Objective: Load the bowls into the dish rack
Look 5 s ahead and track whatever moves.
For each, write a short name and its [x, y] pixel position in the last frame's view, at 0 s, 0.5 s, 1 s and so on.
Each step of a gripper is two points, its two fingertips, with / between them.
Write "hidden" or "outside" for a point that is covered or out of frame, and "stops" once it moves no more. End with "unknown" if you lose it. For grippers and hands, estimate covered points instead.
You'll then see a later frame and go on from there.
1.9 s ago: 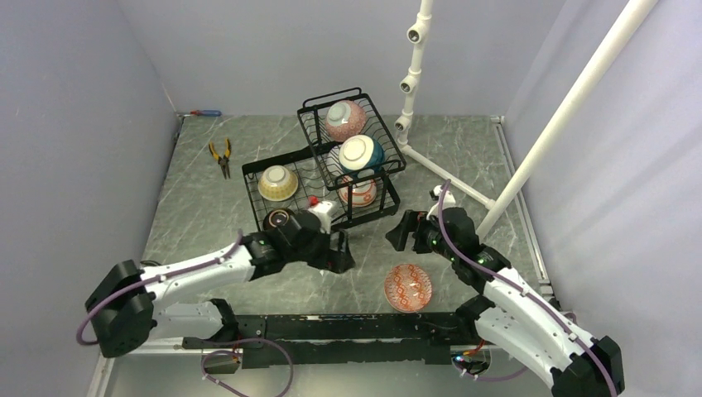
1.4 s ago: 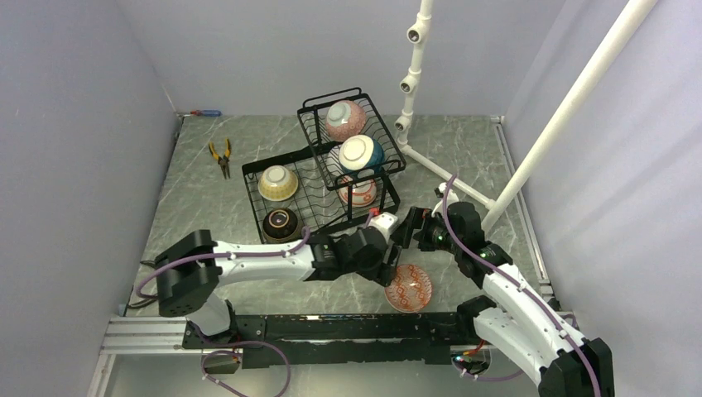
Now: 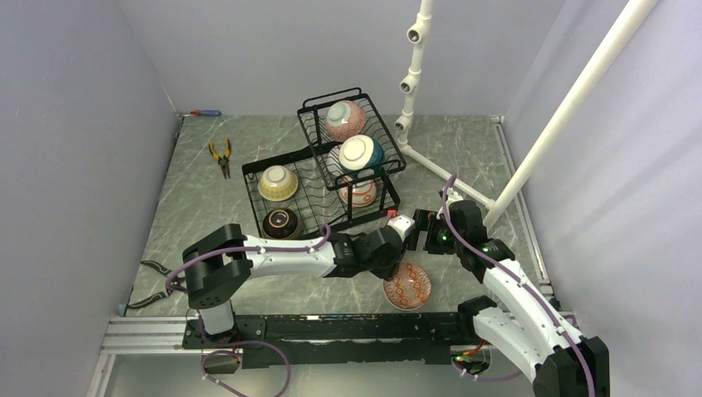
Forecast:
blue patterned bowl with orange interior: [407, 286] [405, 285] [403, 284] [387, 268] [372, 252] [374, 250] [378, 249] [379, 250] [376, 254] [369, 259] [357, 262]
robot's left gripper: [389, 265]/[397, 271] [394, 267]/[395, 268] [390, 272]/[390, 272] [366, 247]/[366, 247] [352, 241]/[353, 241] [357, 232]/[362, 234] [355, 226]/[375, 245] [368, 253]/[363, 287] [367, 267]/[358, 286] [358, 277]/[358, 278] [349, 279]/[349, 280]
robot's right gripper: [399, 239]/[425, 242] [400, 237]/[426, 239] [396, 230]/[420, 229] [388, 236]/[408, 232] [376, 244]/[389, 241] [380, 246]/[381, 245] [380, 246]/[382, 245] [381, 249]/[383, 248] [379, 253]/[381, 252] [372, 250]/[381, 244] [376, 243]/[386, 223]

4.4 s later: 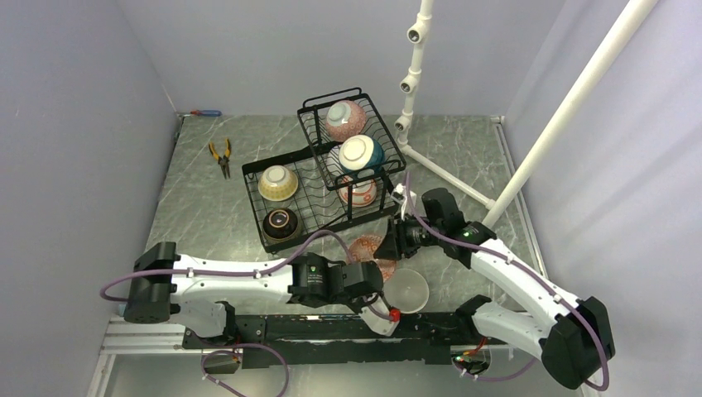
blue patterned bowl with orange interior: [372, 258] [360, 261] [350, 264] [349, 261] [347, 260] [346, 261] [345, 262] [343, 262] [340, 260] [337, 247] [337, 240]
robot's left gripper: [362, 278]/[362, 279] [353, 280]/[353, 281] [348, 289]/[348, 290] [346, 278]/[345, 279] [339, 279]/[338, 280] [337, 280]/[337, 281] [337, 279]/[336, 280] [336, 280]/[336, 281] [332, 248]/[329, 275] [317, 223]/[322, 260] [324, 224]/[329, 257]
robot's right gripper: [374, 254]/[380, 252] [373, 241]/[384, 225] [379, 261]/[386, 233] [377, 276]/[378, 236] [364, 277]/[359, 237] [353, 279]/[344, 241] [349, 277]/[340, 242] [345, 273]/[339, 249] [344, 272]/[340, 246] [340, 264]/[341, 240] [334, 259]/[337, 236]

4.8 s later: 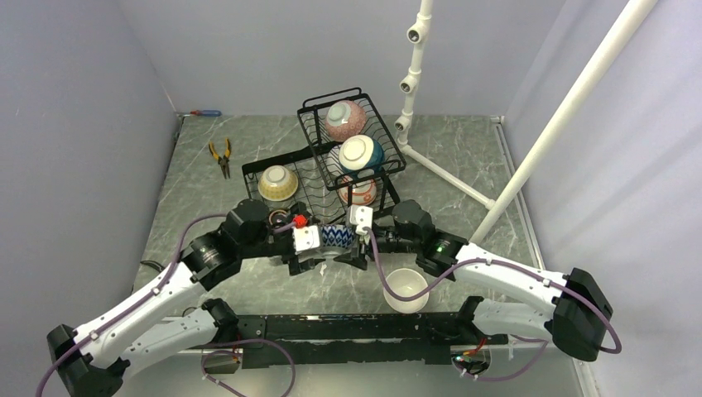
blue patterned bowl with orange interior: [337, 239] [337, 240] [338, 241] [337, 239] [324, 223] [312, 206] [307, 196] [315, 198] [323, 199] [328, 204] [327, 205]
robot's left gripper: [320, 222]/[325, 258] [330, 225]/[334, 257] [332, 232]/[335, 257] [327, 236]/[332, 260] [306, 226]/[320, 242] [291, 207]/[309, 210] [303, 193]/[316, 188] [315, 190]/[326, 184] [319, 199]/[330, 193] [326, 205]/[337, 199] [320, 208]/[336, 203]
robot's right gripper: [334, 257]/[337, 234] [335, 260]/[337, 237] [337, 261]/[339, 238] [335, 259]/[341, 222] [338, 251]/[348, 215] [339, 250]/[350, 213] [340, 254]/[349, 216] [343, 258]/[351, 220] stops

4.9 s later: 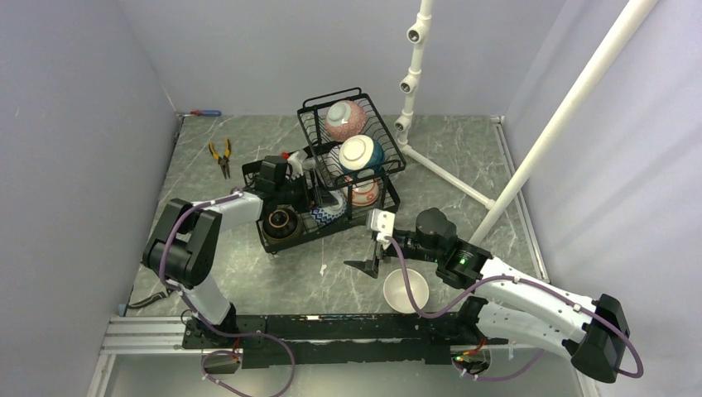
beige bowl with white interior: [406, 291] [406, 291] [406, 291] [406, 291] [406, 291] [406, 291] [406, 291] [406, 291] [396, 285] [377, 275] [358, 265]
robot's left gripper: [322, 207]/[336, 202] [310, 208]/[333, 204] [291, 199]/[318, 199] [262, 196]/[291, 199] [279, 214]/[303, 224] [337, 238]/[344, 269] [377, 274]/[365, 307] [403, 287]/[386, 307] [392, 302]/[390, 304] [373, 301]/[371, 304] [353, 287]/[352, 290]
robot's right gripper: [344, 261]/[351, 223] [343, 262]/[350, 224] [343, 262]/[350, 224] [348, 265]/[357, 229] [360, 248]/[382, 224] [376, 232]/[400, 221] [378, 233]/[400, 228] [380, 231]/[402, 227] [383, 229]/[405, 226] [385, 228]/[408, 216] [385, 244]/[402, 214]

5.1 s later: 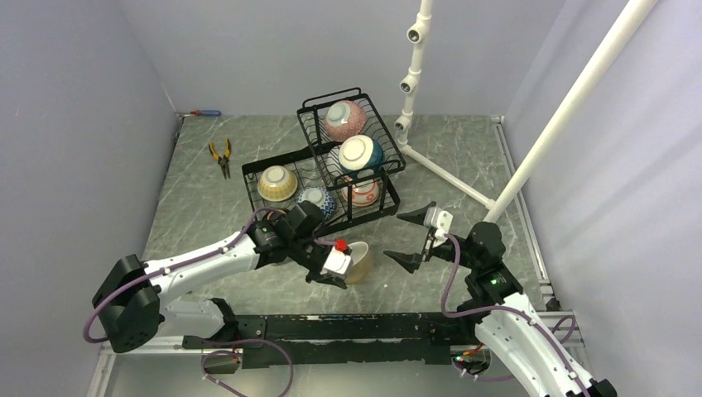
beige bowl with white interior: [352, 262] [339, 258] [333, 260] [332, 262] [332, 263] [333, 265] [334, 260] [334, 248] stops
robot's left gripper: [348, 284]/[347, 287] [336, 280]/[335, 283] [326, 281]/[324, 284] [327, 282]/[325, 285] [328, 282]/[326, 285] [327, 283]/[326, 286] [327, 247]/[321, 280] [313, 224]/[318, 260] [324, 226]/[328, 261] [329, 234]/[332, 259] [328, 234]/[331, 260]
robot's right gripper: [384, 250]/[396, 216] [375, 270]/[378, 232] [358, 280]/[355, 241] [344, 275]/[338, 237] [338, 278]/[328, 241] [336, 278]/[327, 250] [339, 277]/[334, 250] [335, 264]/[338, 237] stops

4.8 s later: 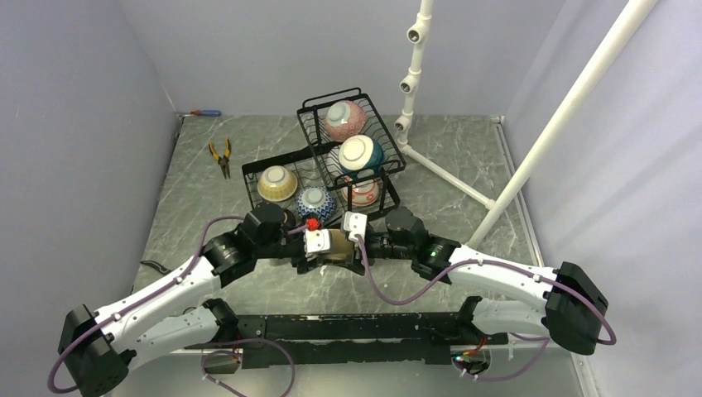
beige bowl with white interior: [333, 246] [334, 245] [335, 245] [324, 230] [311, 214] [299, 204] [295, 192] [292, 179] [295, 171] [303, 175] [306, 178]
robot's left gripper: [328, 234]/[331, 260] [326, 239]/[330, 264] [325, 238]/[330, 262] [315, 227]/[327, 243] [301, 216]/[316, 221] [290, 207]/[303, 204] [290, 201]/[300, 193] [285, 182]/[295, 172] [287, 167]/[298, 157] [294, 178]/[307, 169] [301, 183]/[315, 176]
robot's right gripper: [333, 262]/[337, 237] [331, 267]/[335, 234] [331, 265]/[336, 227] [333, 260]/[339, 221] [335, 257]/[342, 217] [338, 257]/[346, 218] stops

